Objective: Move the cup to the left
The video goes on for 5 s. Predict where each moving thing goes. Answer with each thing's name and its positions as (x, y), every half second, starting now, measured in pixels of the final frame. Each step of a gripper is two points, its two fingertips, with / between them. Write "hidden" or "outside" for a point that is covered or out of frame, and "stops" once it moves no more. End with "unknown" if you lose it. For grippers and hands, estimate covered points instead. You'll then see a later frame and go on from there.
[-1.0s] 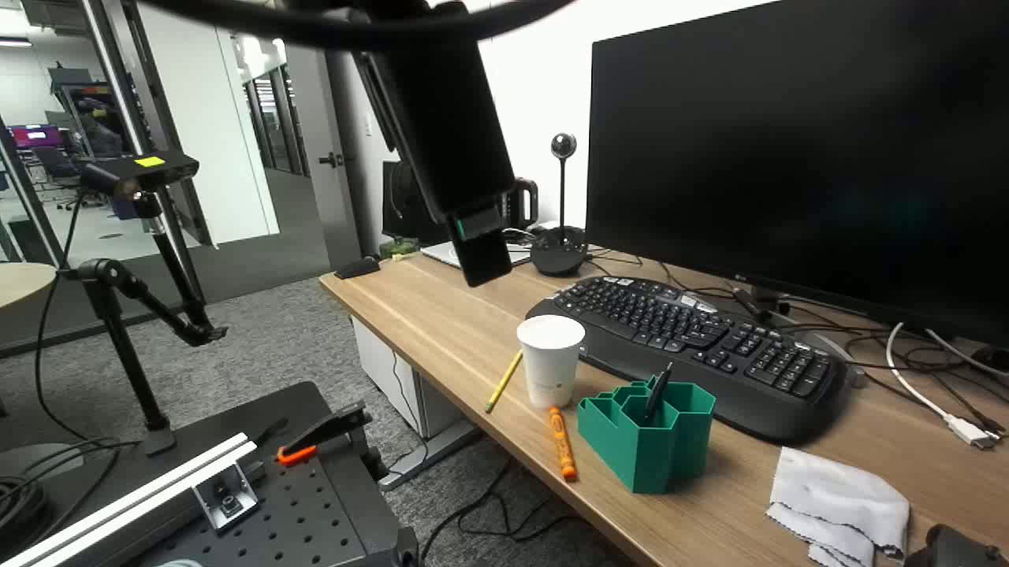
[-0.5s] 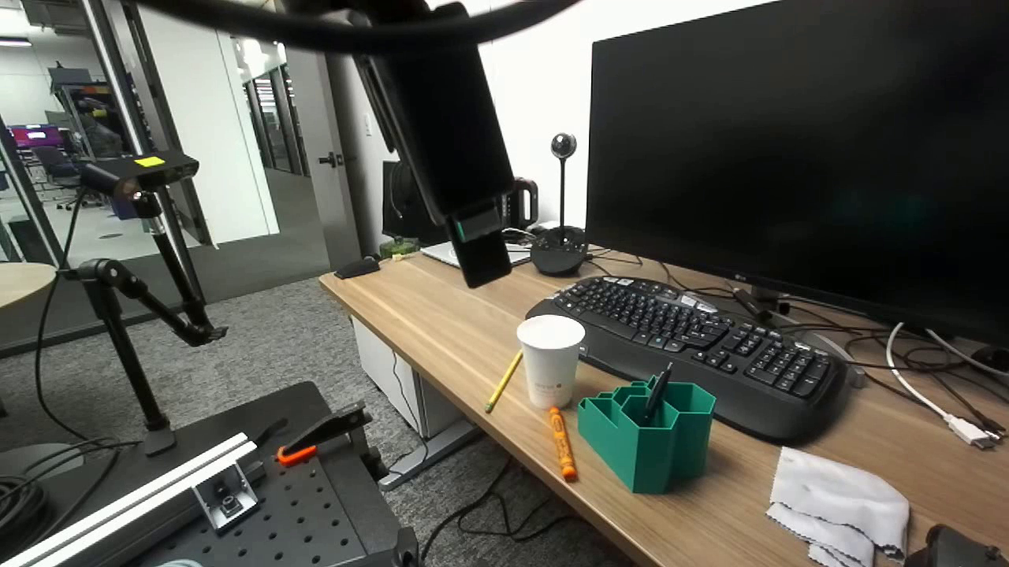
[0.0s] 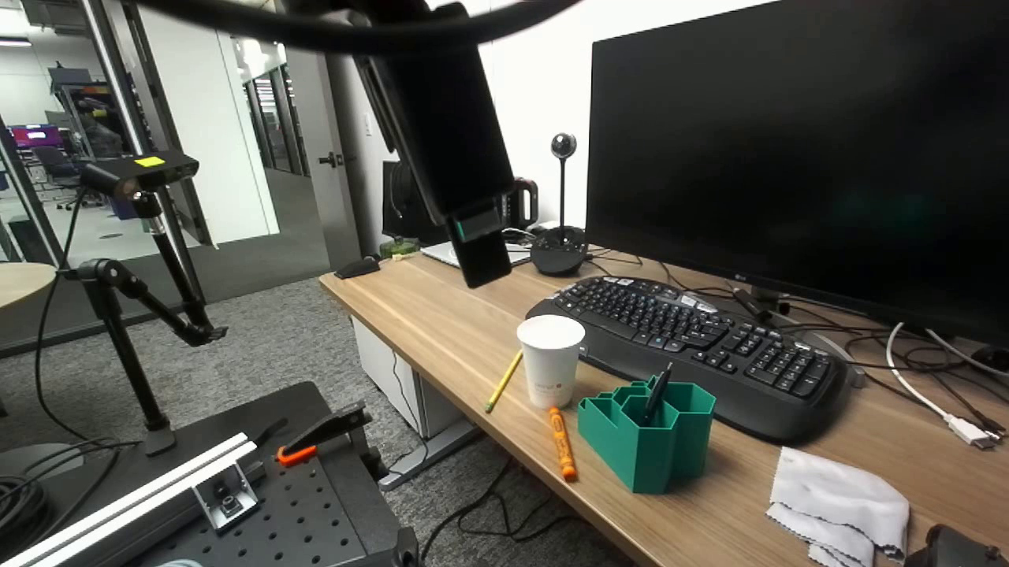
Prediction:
white paper cup: (550, 361) (550, 361) (550, 361) (550, 361) (550, 361) (550, 361) (527, 343) (499, 321) (471, 326) (463, 336) (469, 340)
gripper: (488, 279)/(445, 222) (500, 272)/(454, 233) (572, 288)/(531, 252) (548, 333)/(528, 296) (553, 353)/(538, 317) (558, 365)/(550, 344) (544, 351)/(543, 350) (509, 322)/(508, 322) (476, 319)/(475, 319) (480, 332)/(479, 332) (489, 335)/(485, 334)

